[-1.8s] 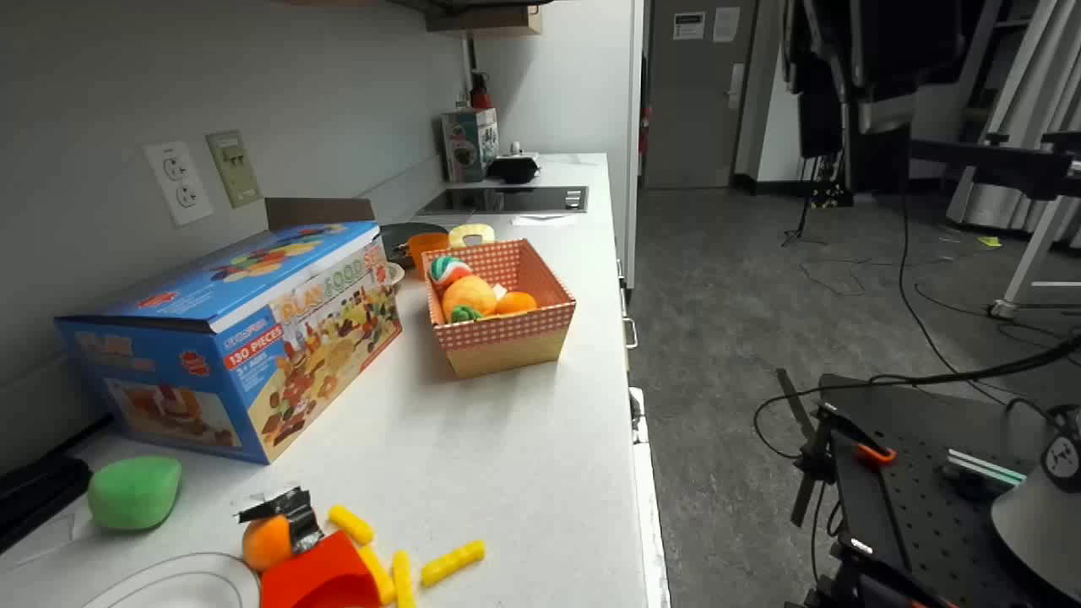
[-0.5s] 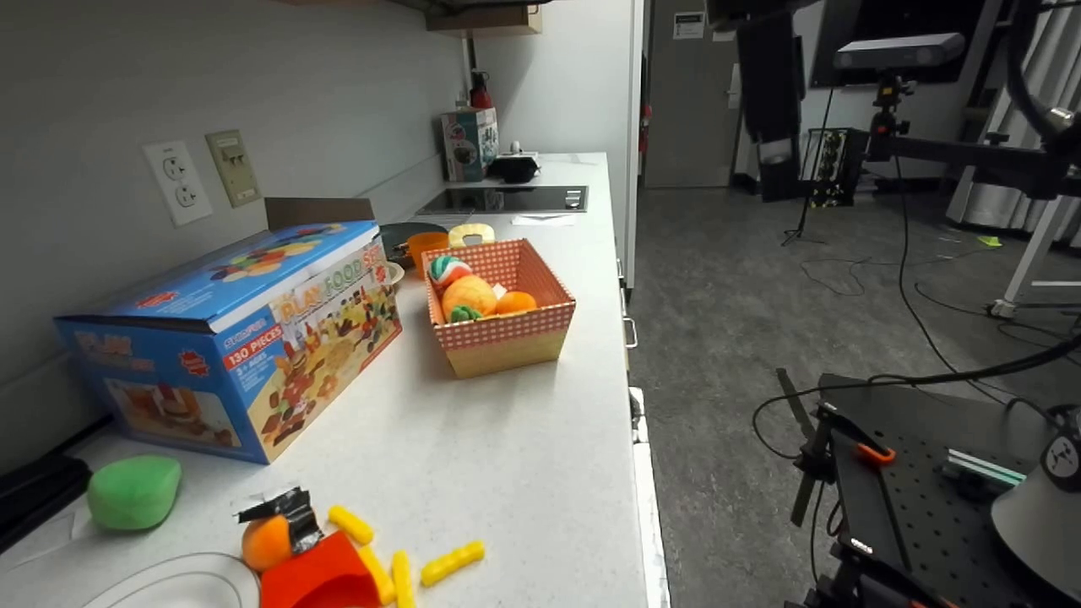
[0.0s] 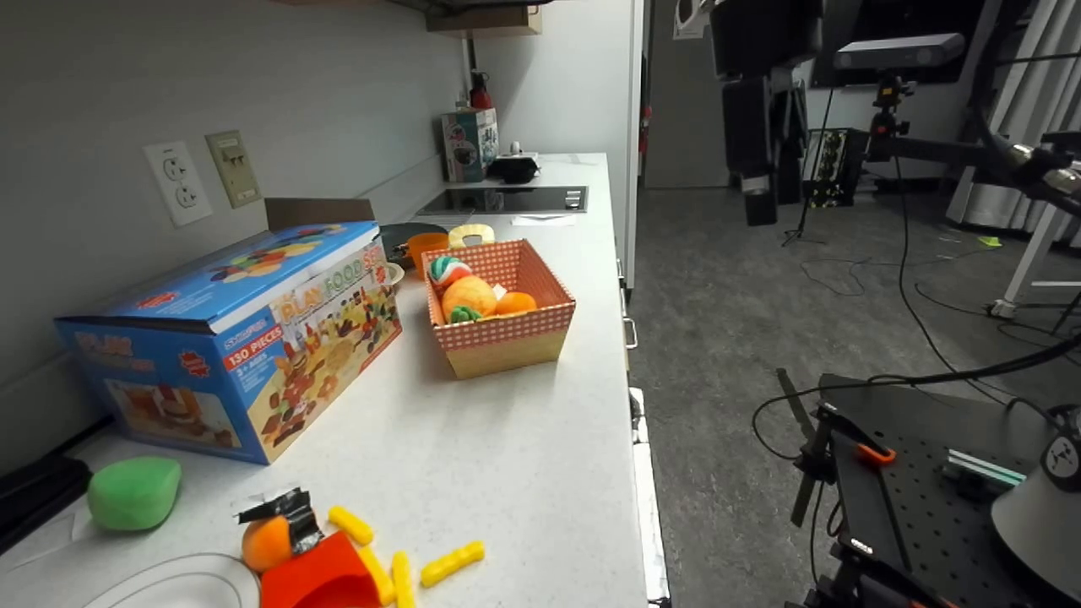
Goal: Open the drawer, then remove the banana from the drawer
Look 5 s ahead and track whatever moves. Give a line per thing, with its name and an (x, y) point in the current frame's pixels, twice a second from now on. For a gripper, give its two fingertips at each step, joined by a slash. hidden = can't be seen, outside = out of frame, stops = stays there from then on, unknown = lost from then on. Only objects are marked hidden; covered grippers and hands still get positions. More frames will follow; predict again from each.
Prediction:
gripper: (787, 203)/(763, 224) (784, 203)/(753, 223) (752, 240)/(706, 254) (728, 280)/(678, 289) (720, 277)/(669, 281) (706, 256)/(655, 253) (708, 258)/(657, 255) (717, 299)/(667, 301) (712, 318)/(665, 316) (709, 320)/(663, 316) (695, 318)/(651, 312)

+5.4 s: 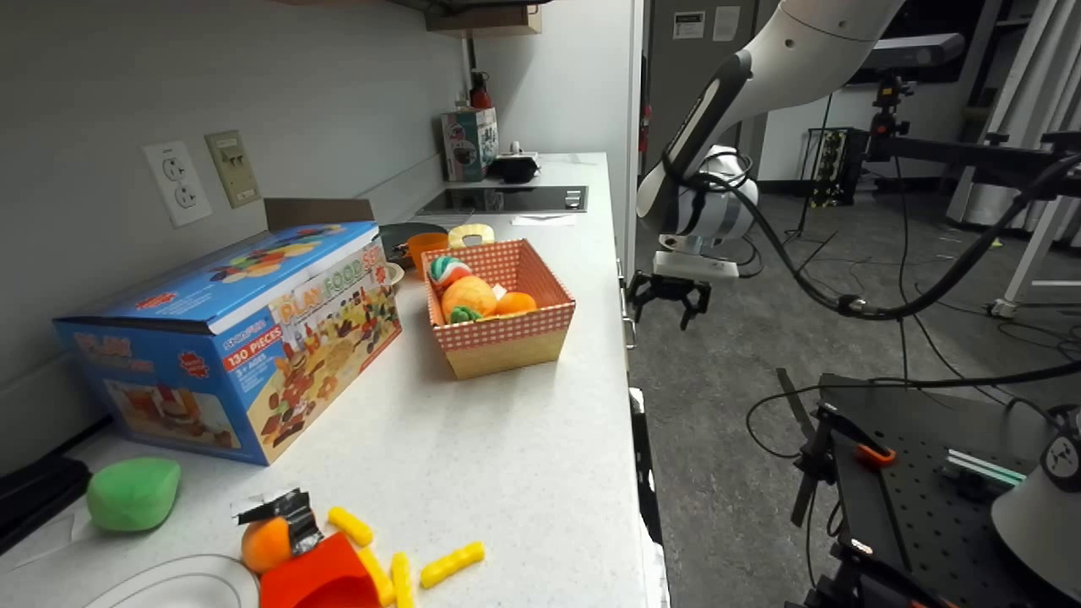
white drawer with wooden front: (627, 336) (627, 336) (627, 336) (634, 339) (644, 343) (661, 347) stops
yellow plush banana: hidden hidden hidden hidden (612, 358) (640, 358) (653, 358) stops
gripper: (681, 326)/(638, 320) (673, 331)/(632, 324) (673, 341)/(632, 334) (689, 341)/(647, 334) (712, 344)/(670, 335) (743, 347)/(700, 335) (754, 347)/(710, 335) (737, 323)/(697, 307) (734, 298)/(696, 280) (713, 302)/(675, 287) (720, 327)/(679, 319)

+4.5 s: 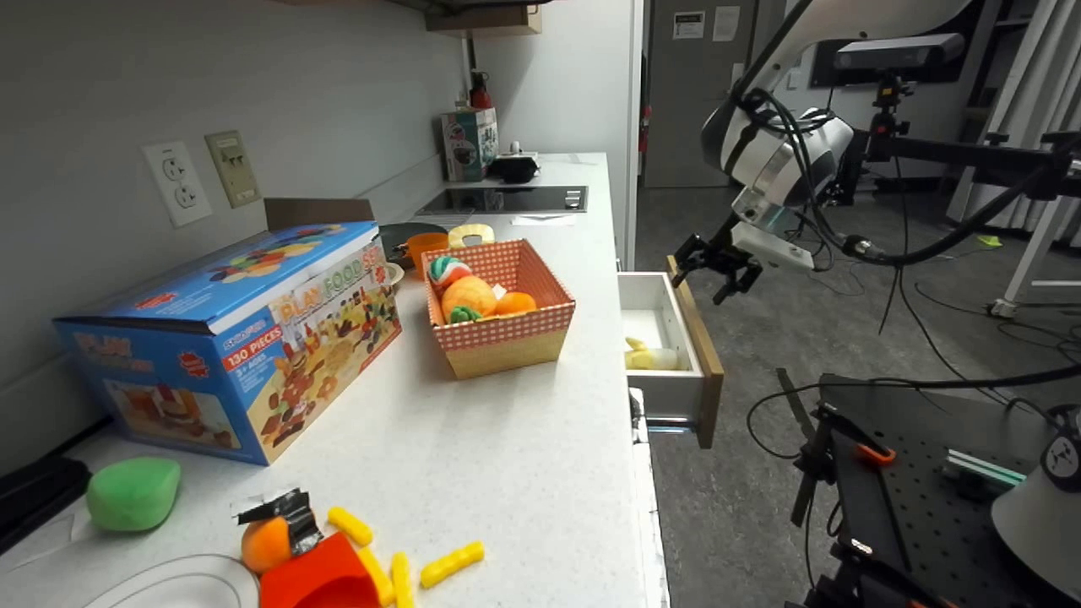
white drawer with wooden front: (664, 348) (669, 348) (674, 348) (685, 349) (695, 349) stops
yellow plush banana: (645, 358) (653, 358) (660, 358) (677, 359) (693, 359) (704, 360) stops
gripper: (714, 301)/(676, 286) (719, 325)/(677, 317) (736, 319)/(692, 319) (780, 305)/(735, 319) (791, 297)/(746, 317) (759, 263)/(715, 282) (708, 249)/(671, 268) (708, 252)/(671, 271) (695, 274)/(667, 296) (696, 308)/(681, 330) (705, 327)/(696, 349)

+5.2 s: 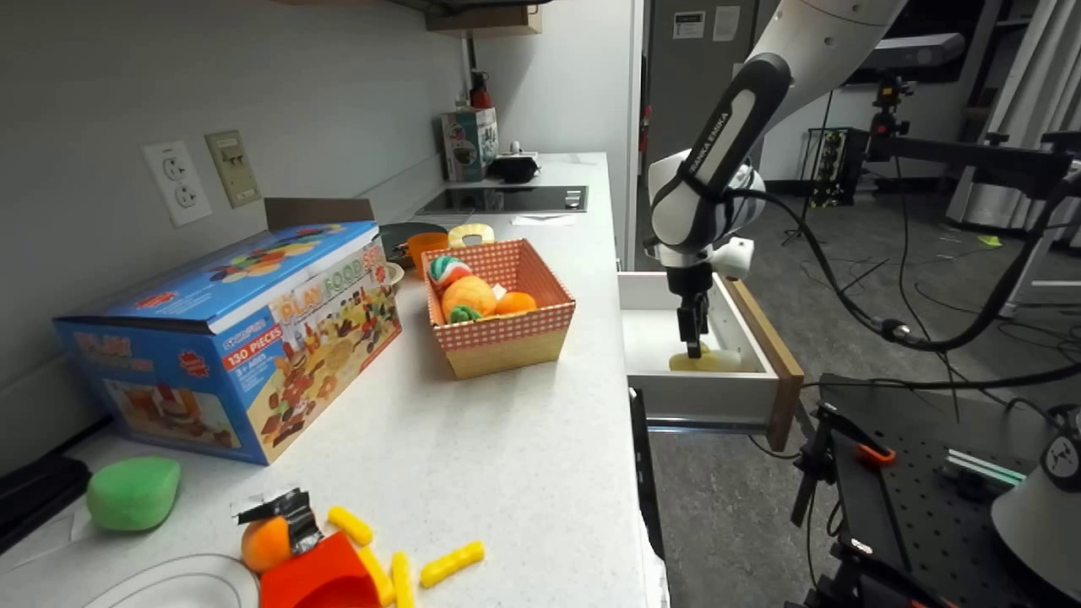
yellow plush banana: (704, 360) (704, 360) (705, 345) (706, 329) (705, 296) (672, 213) (596, 153) (542, 199) (487, 245) (494, 264) (503, 267)
gripper: (702, 332)/(696, 355) (697, 343)/(693, 365) (690, 351)/(688, 359) (692, 342)/(692, 343) (695, 291)/(695, 292) (664, 198)/(664, 200) (578, 129)/(578, 132) (512, 158)/(511, 161) (472, 238)/(470, 243) (479, 197)/(473, 224) (559, 181)/(548, 214)

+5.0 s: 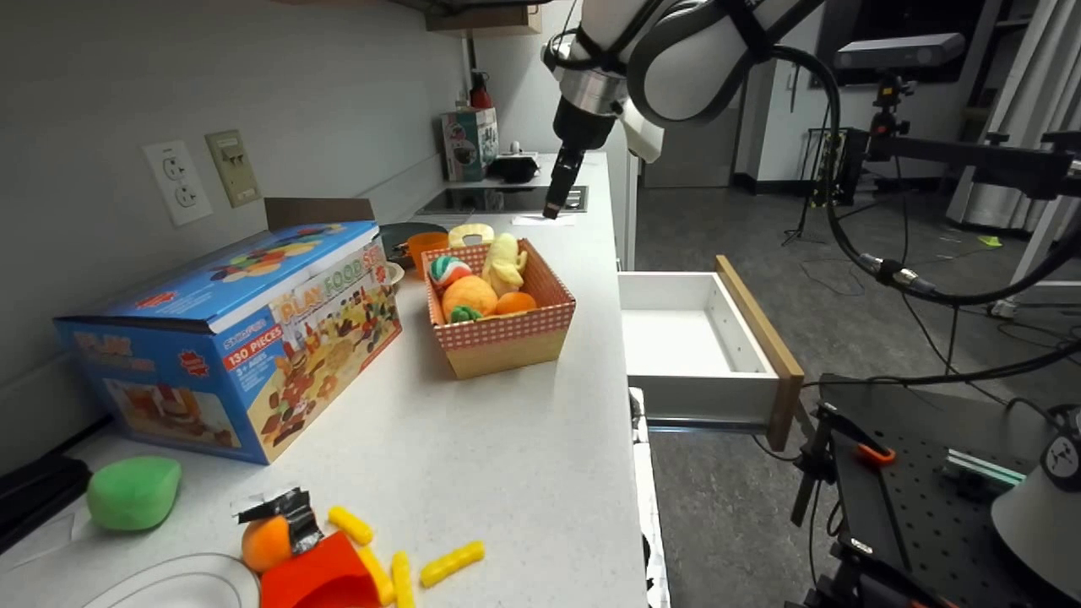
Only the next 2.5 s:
gripper: (559, 181)/(548, 214) (621, 214)/(610, 246) (672, 237)/(660, 269) (702, 246)/(690, 278) stops

